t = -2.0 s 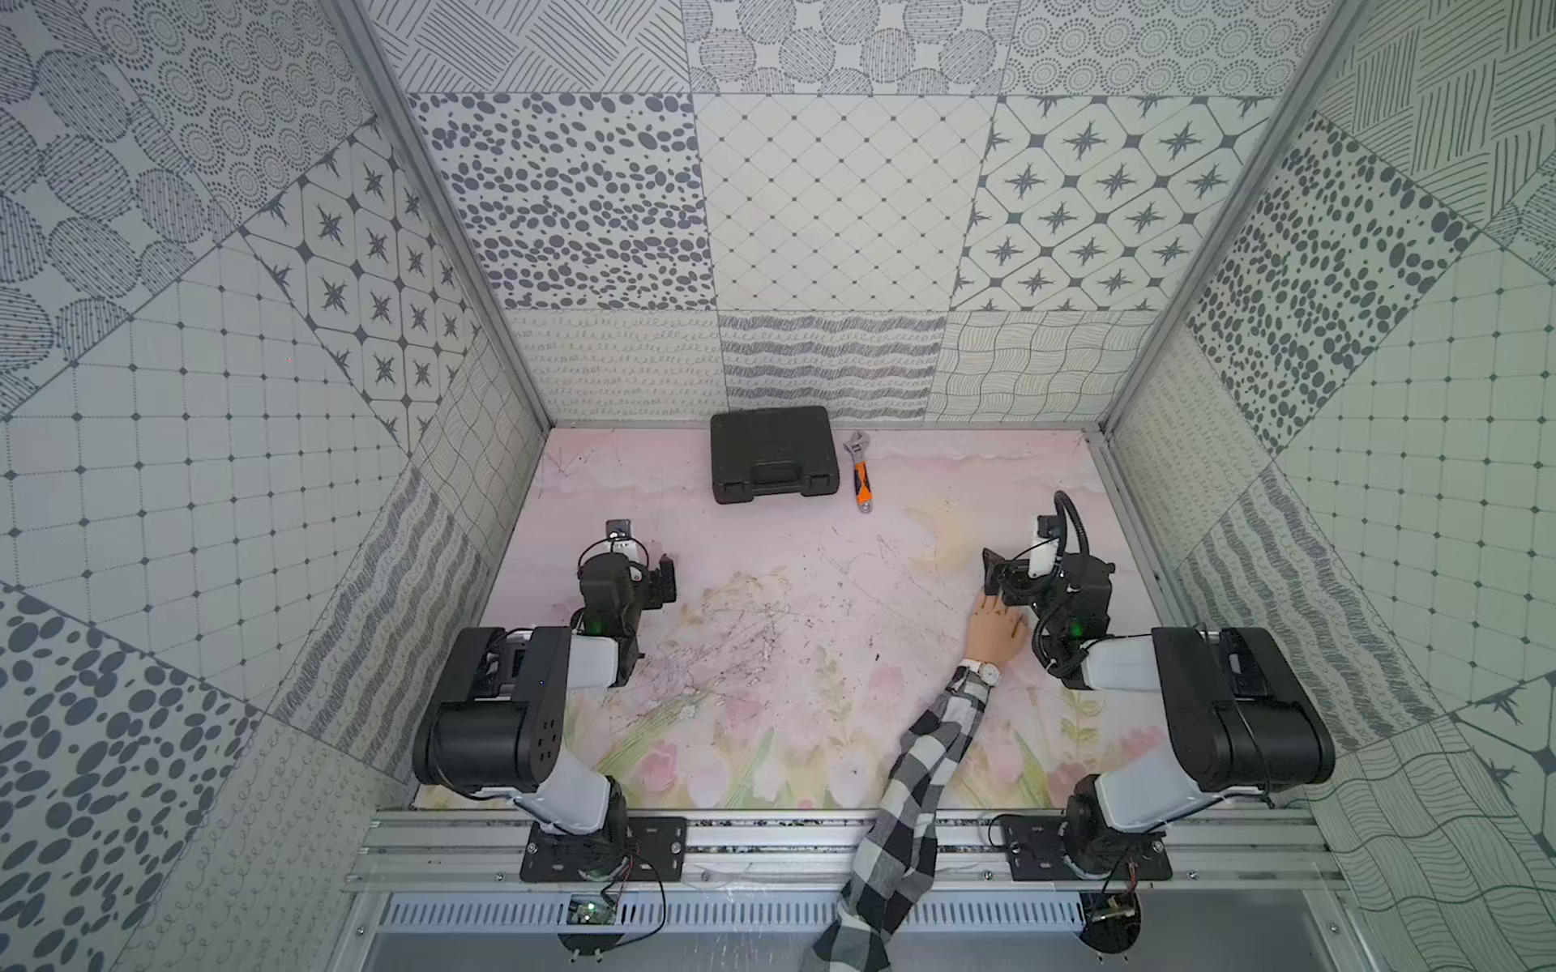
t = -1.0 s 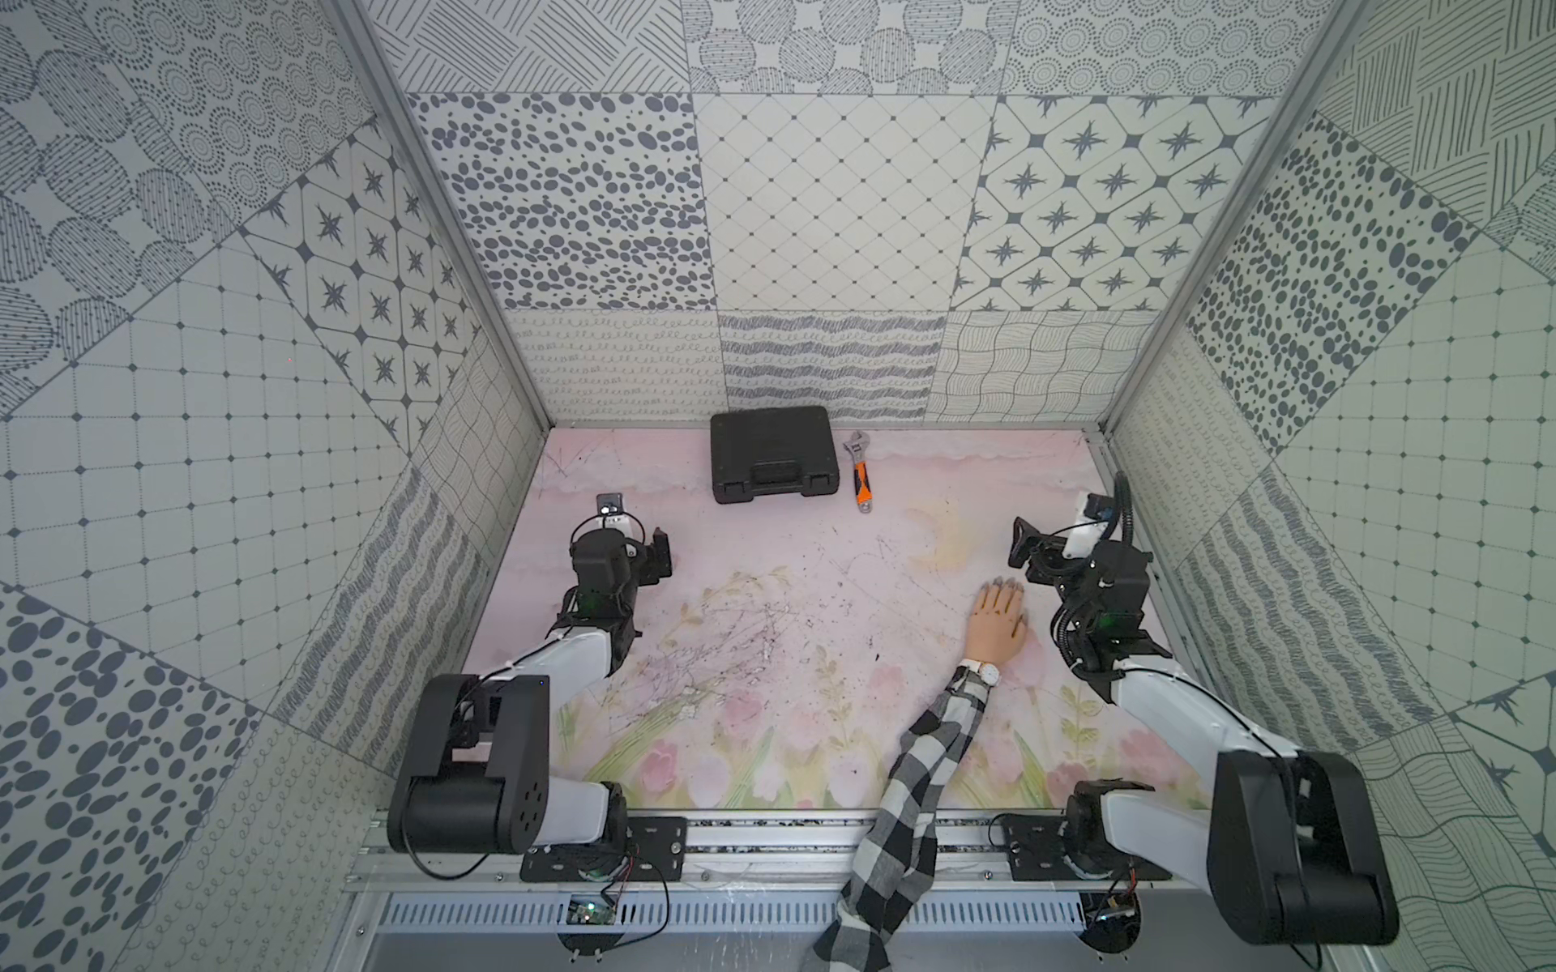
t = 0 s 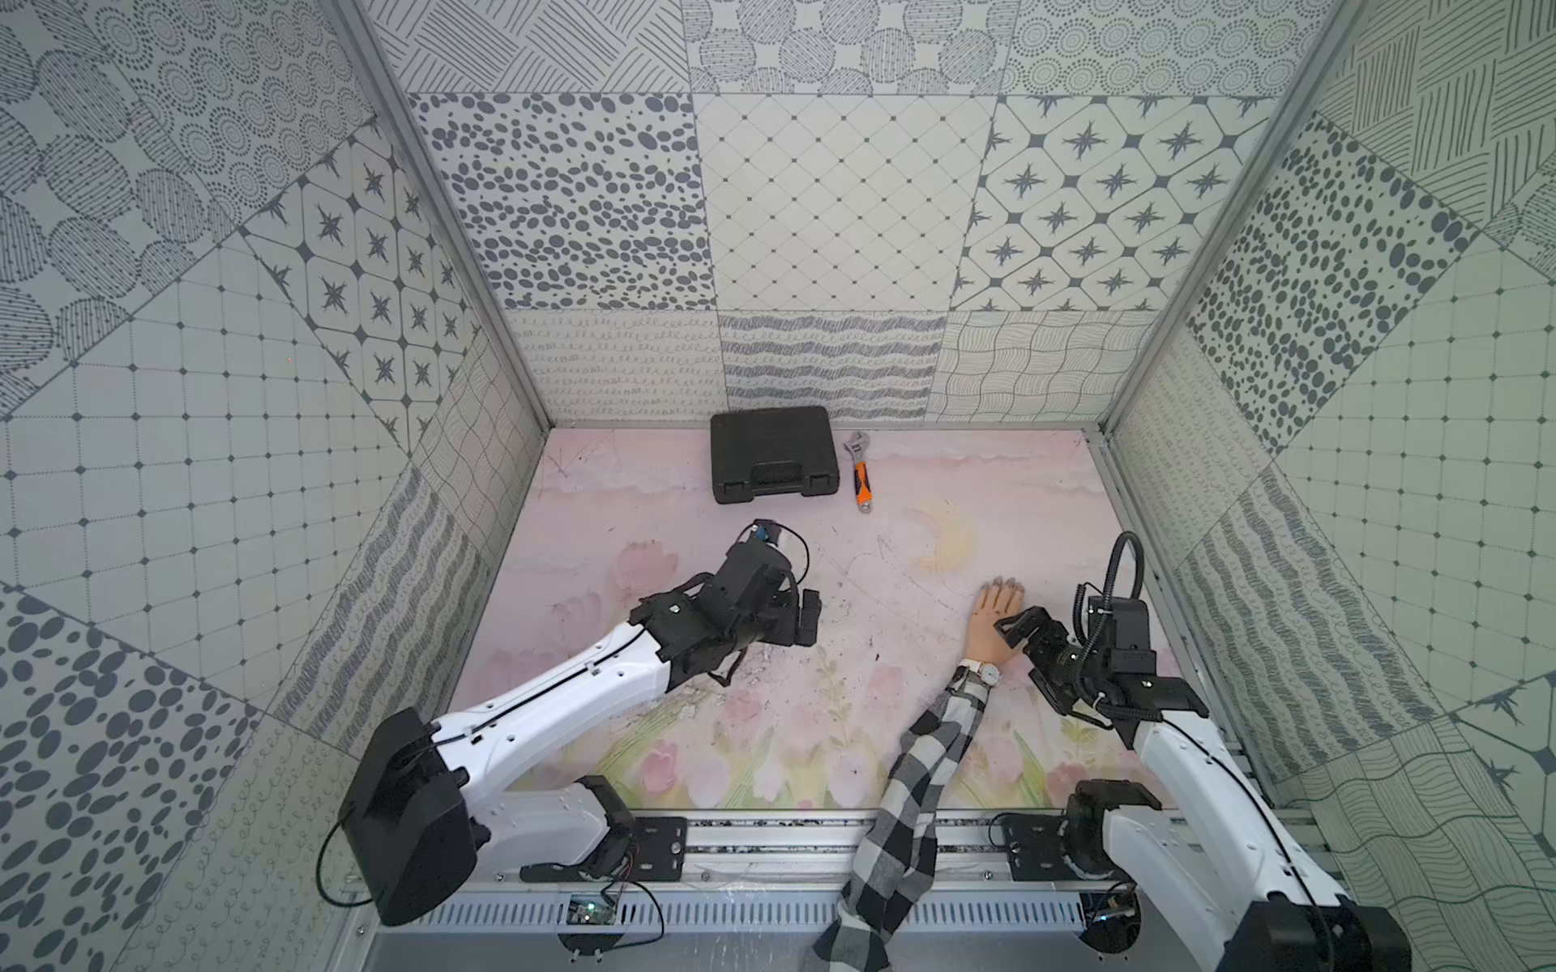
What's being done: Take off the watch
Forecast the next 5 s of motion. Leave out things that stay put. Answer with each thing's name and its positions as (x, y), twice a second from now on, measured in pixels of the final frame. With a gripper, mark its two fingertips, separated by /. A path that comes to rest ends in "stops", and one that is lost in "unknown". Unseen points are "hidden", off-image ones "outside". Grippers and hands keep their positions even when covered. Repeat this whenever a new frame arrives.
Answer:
white wristwatch: (980, 671) (980, 671) (980, 671) (975, 665) (967, 655) (950, 645) (918, 635) (877, 630) (825, 629) (814, 629) hidden
mannequin arm in plaid sleeve: (924, 768) (924, 768) (924, 768) (922, 765) (917, 761) (907, 756) (885, 750) (863, 747) (829, 746) stops
robot's left gripper: (757, 595)/(818, 604) (878, 637)/(937, 661) (922, 672)/(978, 703) (912, 677)/(967, 704) (912, 678)/(964, 701) (875, 649)/(932, 668) (758, 620)/(818, 619) (688, 638)/(748, 625) (675, 656)/(734, 637) (675, 662)/(733, 643) (718, 632)/(773, 613)
robot's right gripper: (998, 625)/(1030, 671) (992, 639)/(1022, 687) (987, 624)/(1016, 668) (975, 605)/(999, 644) (974, 617)/(989, 640) (971, 611)/(979, 621) (920, 593)/(934, 599) (870, 592)/(887, 592) (781, 605)/(820, 596) (794, 596)/(840, 593) (836, 602)/(873, 603)

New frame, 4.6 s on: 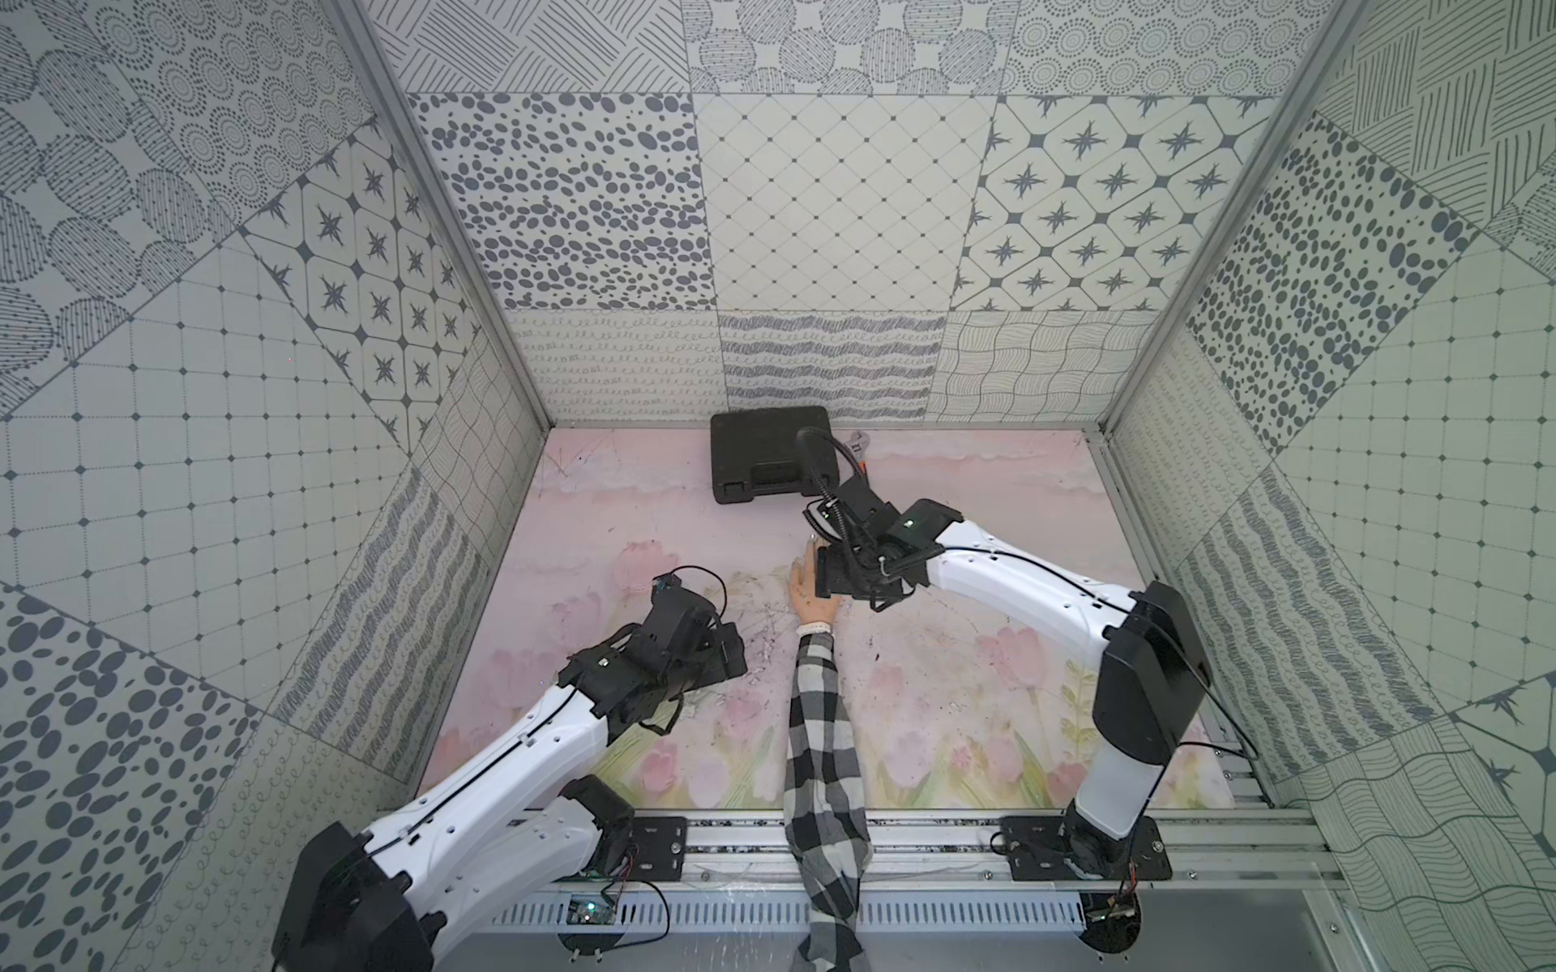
robot's left gripper: (680, 661)/(739, 643) (722, 629)/(774, 607) (745, 621)/(789, 592) (746, 622)/(790, 590) (735, 629)/(781, 598) (737, 632)/(782, 600) (741, 631)/(786, 599) (745, 629)/(788, 597) (747, 630)/(790, 598) (767, 642)/(811, 614) (776, 644)/(818, 617)
robot's right gripper: (817, 585)/(865, 588) (830, 606)/(864, 602) (809, 613)/(829, 595) (806, 633)/(823, 612) (807, 635)/(822, 616) (805, 637)/(820, 619) (810, 640)/(821, 624) (812, 635)/(821, 624) (820, 633)/(826, 625) (819, 632)/(825, 625) (833, 628)/(837, 625)

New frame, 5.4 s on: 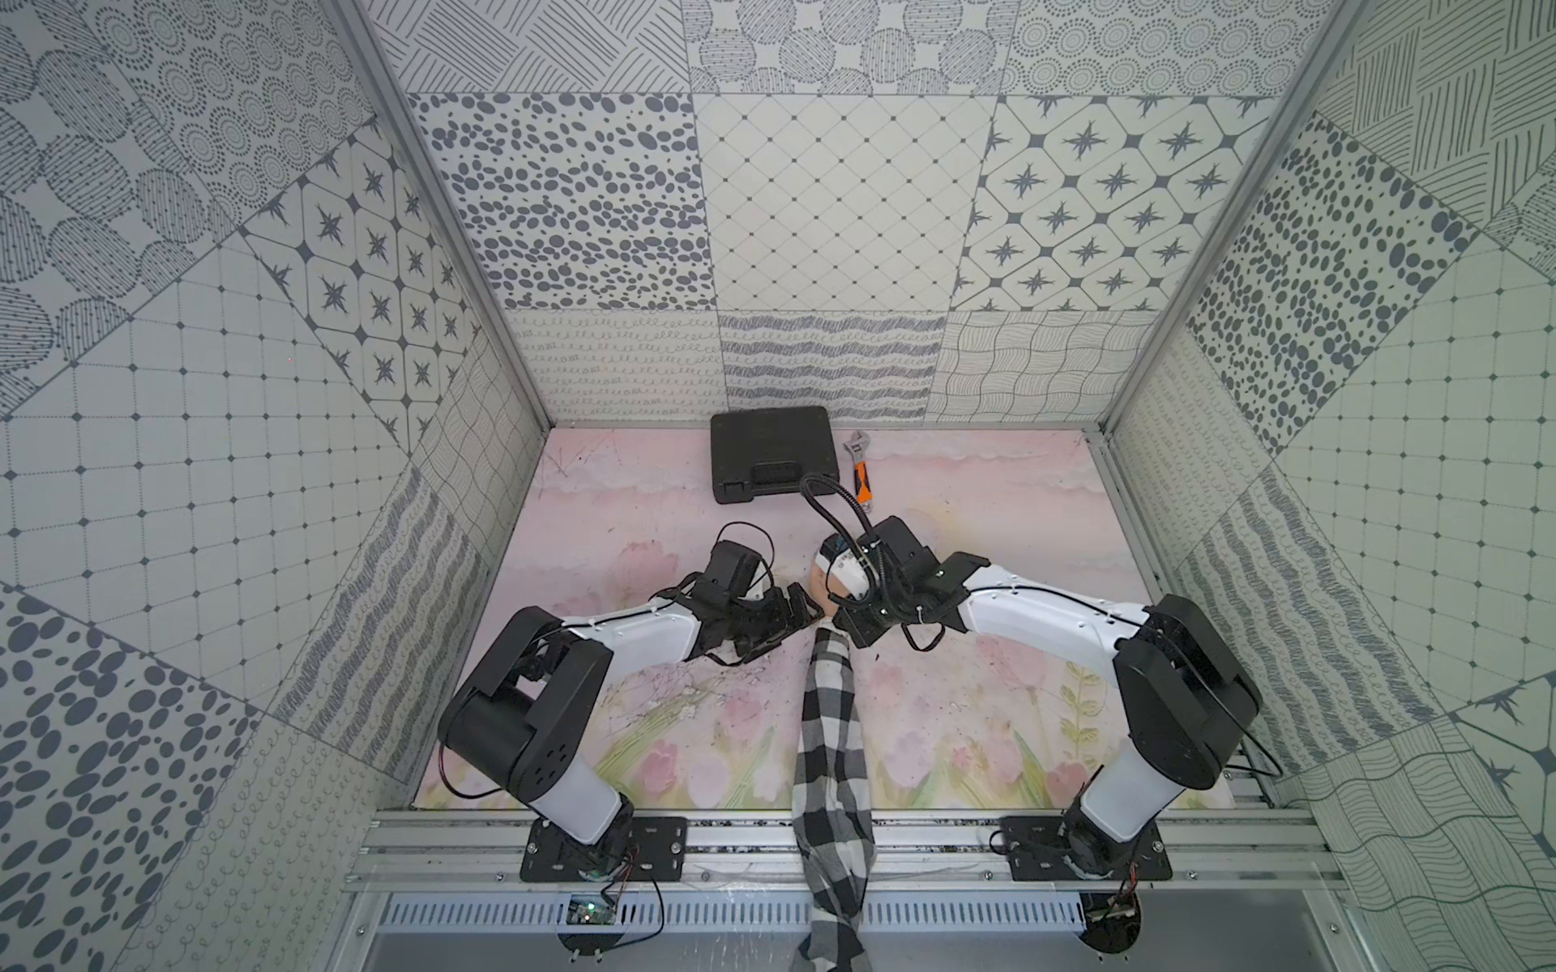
robot's left gripper: (780, 642)/(822, 616) (781, 642)/(822, 617) (761, 641)/(808, 618) (740, 624)/(793, 605) (759, 619)/(812, 603) (769, 625)/(821, 610) (764, 635)/(816, 620) (760, 639)/(812, 625) (763, 627)/(815, 610) (781, 630)/(830, 609) (784, 635)/(832, 614)
robot's right gripper: (834, 623)/(836, 622) (833, 618)/(835, 617) (835, 616)/(837, 615) (834, 616)/(836, 615) (834, 616)/(836, 615) (834, 616)/(836, 615) (832, 612)/(833, 611) (823, 588)/(846, 576) (835, 615)/(853, 599) (836, 621)/(854, 605) (838, 625)/(848, 616)

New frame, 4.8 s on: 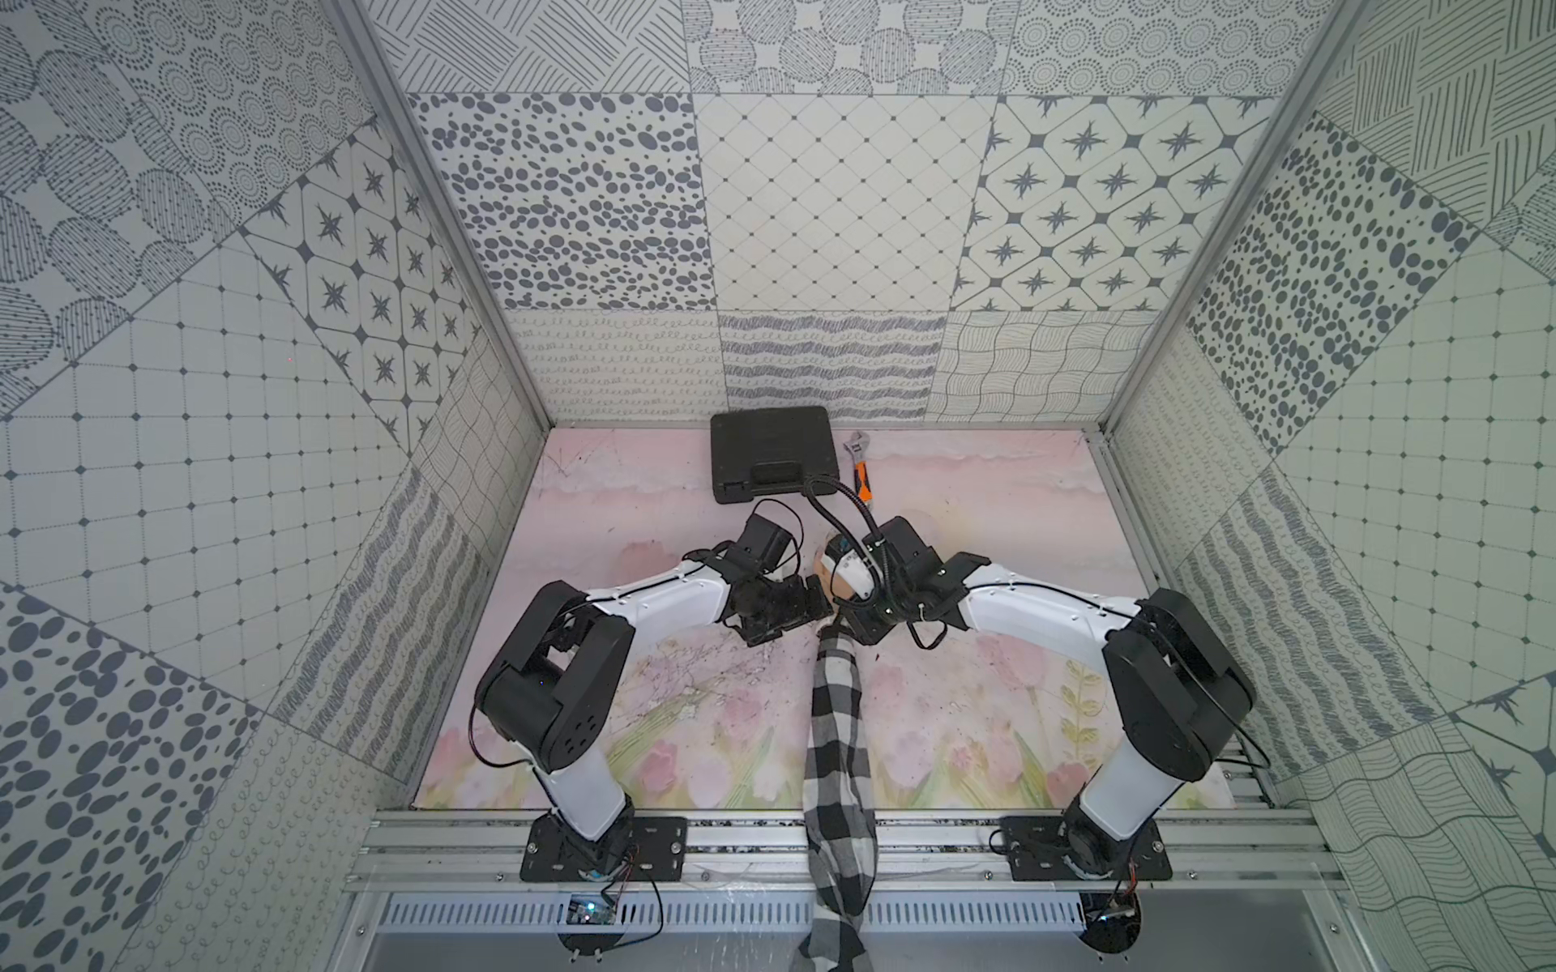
robot's left gripper: (784, 632)/(832, 612) (783, 637)/(831, 617) (784, 638)/(830, 619) (787, 636)/(831, 618) (785, 637)/(830, 620) (782, 639)/(827, 620) (776, 631)/(824, 611) (786, 602)/(832, 580) (804, 597)/(850, 578) stops
robot's right gripper: (834, 627)/(851, 612) (842, 621)/(844, 620) (848, 617)/(850, 616) (851, 610)/(852, 610) (864, 593)/(865, 593) (848, 588)/(866, 586) (852, 610)/(875, 601) (845, 616)/(866, 606) (854, 613)/(861, 609) (860, 611)/(863, 610) (862, 603)/(865, 603)

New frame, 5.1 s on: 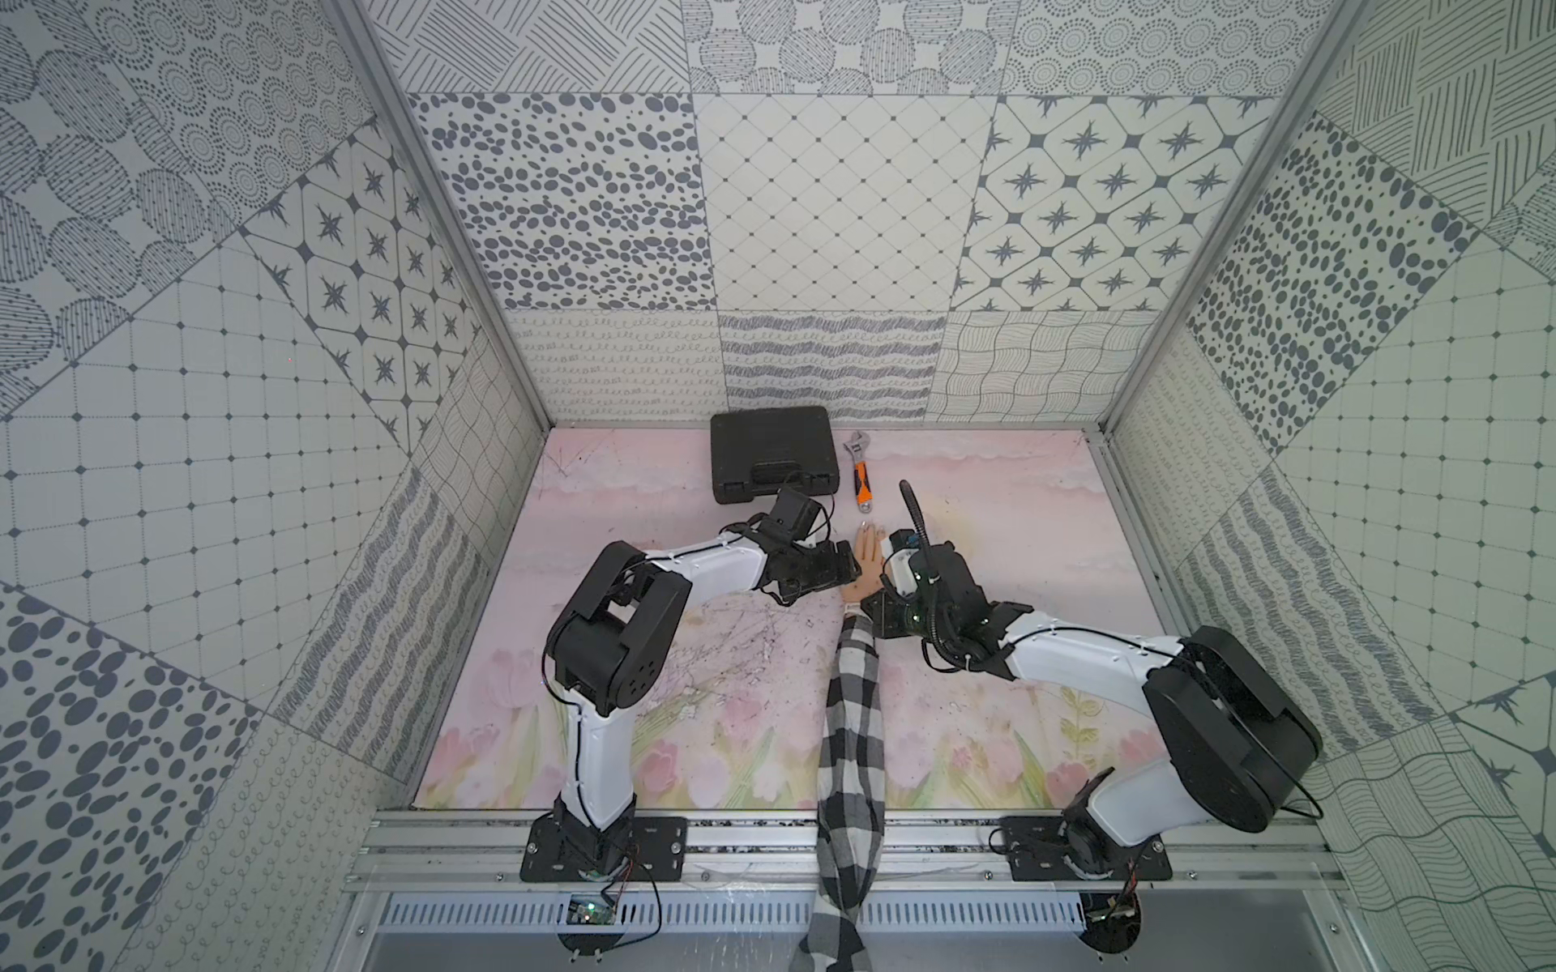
robot's left gripper: (814, 592)/(858, 579) (797, 583)/(845, 579) (789, 581)/(838, 582) (765, 589)/(817, 588) (704, 606)/(758, 593) (685, 633)/(739, 614) (693, 639)/(746, 617) (743, 651)/(792, 626) (797, 644)/(842, 616) (814, 648)/(858, 621) (813, 649)/(857, 624)
robot's right gripper: (862, 603)/(864, 603) (862, 604)/(865, 603) (861, 590)/(871, 592) (864, 580)/(902, 578) (818, 628)/(863, 601) (812, 636)/(849, 600) (835, 614)/(841, 607) (863, 604)/(864, 604) (855, 608)/(856, 608) (854, 606)/(856, 606) (850, 592)/(889, 593)

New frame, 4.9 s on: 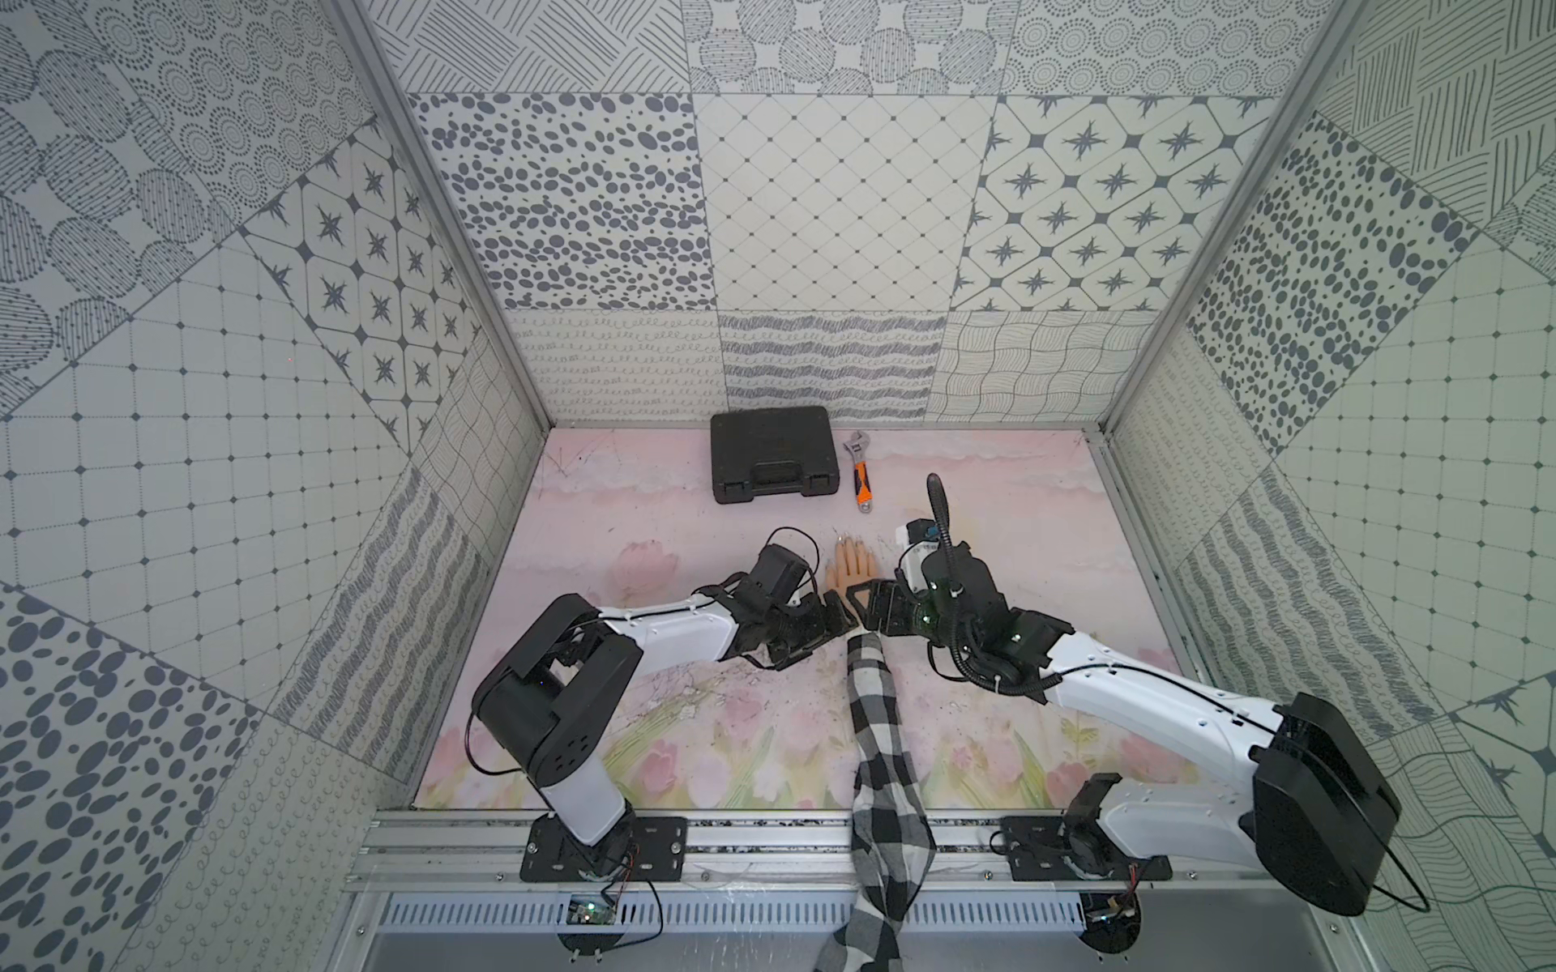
robot's left gripper: (812, 650)/(856, 624) (817, 646)/(860, 621) (785, 647)/(830, 621) (737, 650)/(787, 620) (711, 645)/(764, 614) (698, 639)/(750, 606) (700, 642)/(751, 609) (724, 642)/(773, 610) (794, 642)/(842, 618) (822, 645)/(870, 624) (821, 645)/(868, 625)
robot's right gripper: (849, 591)/(884, 592) (840, 607)/(886, 602) (817, 612)/(862, 600) (831, 608)/(869, 599) (843, 603)/(889, 593) (841, 613)/(879, 595) (864, 610)/(872, 606) stops

